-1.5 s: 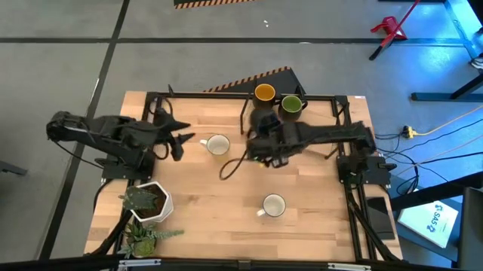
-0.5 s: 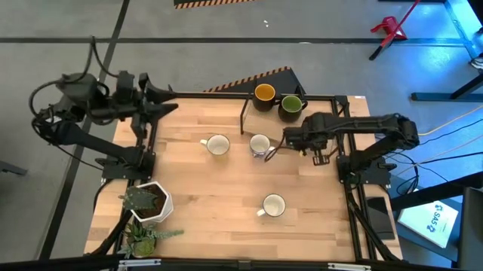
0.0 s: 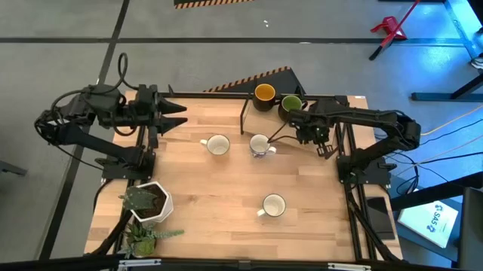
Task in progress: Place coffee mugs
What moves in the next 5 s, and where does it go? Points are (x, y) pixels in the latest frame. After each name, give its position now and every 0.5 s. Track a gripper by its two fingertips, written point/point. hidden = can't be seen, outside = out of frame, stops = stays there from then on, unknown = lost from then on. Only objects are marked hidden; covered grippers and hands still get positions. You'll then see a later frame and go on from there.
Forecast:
robot's left gripper: (187, 110)/(188, 119) (190, 113)/(190, 123) (209, 134)/(207, 146) (213, 149)/(211, 160) (213, 152)/(211, 163) (214, 150)/(212, 161) (213, 146)/(212, 157) (211, 144)/(211, 153) (208, 155)/(208, 156) stops
robot's right gripper: (318, 140)/(318, 139) (320, 136)/(320, 136) (318, 133)/(317, 131) (319, 135)/(316, 127) (318, 136)/(315, 127) (316, 129)/(314, 117) (312, 123)/(312, 119) (301, 125)/(301, 124) (307, 130)/(307, 130) (313, 133)/(313, 133) (315, 130)/(315, 130)

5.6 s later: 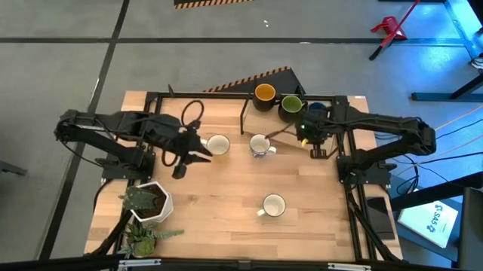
white mug with blue pattern: (260, 146) (260, 146) (260, 146) (260, 146) (260, 146) hidden hidden hidden hidden hidden (260, 117)
robot's left gripper: (211, 157)/(210, 161) (217, 148)/(215, 159) (197, 137)/(193, 149) (196, 144)/(193, 154) stops
robot's right gripper: (309, 138)/(309, 138) (304, 149)/(304, 143) (276, 153)/(276, 145) (260, 153)/(258, 146) (259, 156)/(258, 149) (262, 155)/(261, 154) (260, 142)/(260, 141) (266, 131)/(266, 131) (267, 132)/(267, 132) (266, 132)/(265, 129) (263, 127)/(261, 120)

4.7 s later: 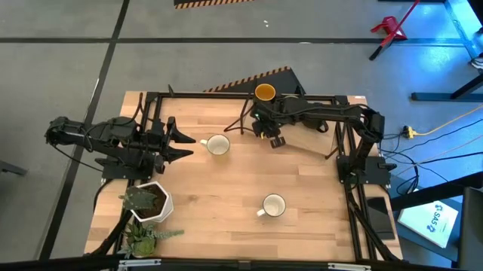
yellow mug with white interior: (218, 147) (218, 147) (218, 147) (218, 147) (218, 147) (218, 147) (218, 147) (220, 147) (234, 145) (273, 131) (291, 134)
robot's right gripper: (266, 131)/(264, 126) (268, 126)/(265, 119) (281, 133)/(281, 133) (273, 125)/(273, 125) (267, 122)/(267, 122) (237, 155)/(235, 152) (226, 156)/(221, 148) (227, 155)/(224, 150) (233, 159)/(233, 159) (284, 145)/(284, 144) (295, 145)/(295, 145)

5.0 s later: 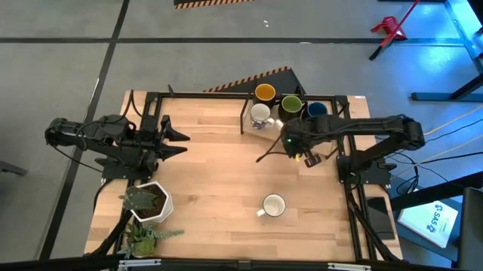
yellow mug with white interior: (291, 134) (290, 125) (287, 123) stops
white mug with blue pattern: (273, 205) (273, 205) (273, 205) (273, 205) (273, 205) (273, 205) (273, 205) (273, 205) (283, 194) (311, 157) (318, 138)
robot's right gripper: (295, 145)/(295, 145) (295, 138)/(295, 138) (292, 137)/(291, 136) (291, 135)/(288, 128) (295, 127)/(293, 119) (280, 193)/(276, 184) (275, 226)/(270, 218) (282, 219)/(278, 214) (286, 203)/(286, 203) (313, 171)/(313, 171) (313, 156)/(313, 156)

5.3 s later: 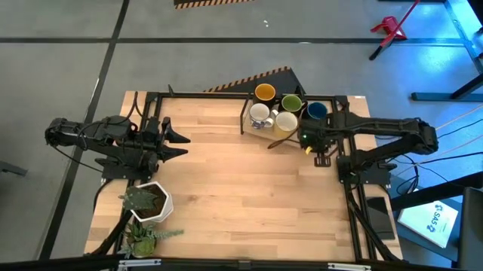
robot's left gripper: (190, 142)/(188, 151) (190, 142)/(188, 151) (190, 141)/(188, 150) (190, 141)/(188, 150) (190, 141)/(188, 150) (190, 141)/(188, 150) (196, 153)/(193, 162) (185, 161)/(177, 171) (191, 162)/(187, 170) (188, 165)/(182, 173) (191, 158)/(188, 166)
robot's right gripper: (314, 149)/(314, 149) (312, 144)/(312, 144) (312, 147)/(312, 147) (311, 143)/(311, 141) (311, 145)/(311, 138) (306, 130)/(306, 123) (314, 139)/(316, 131) (304, 159)/(305, 151) (299, 166)/(300, 159) (307, 159)/(309, 151) (305, 172)/(305, 165)

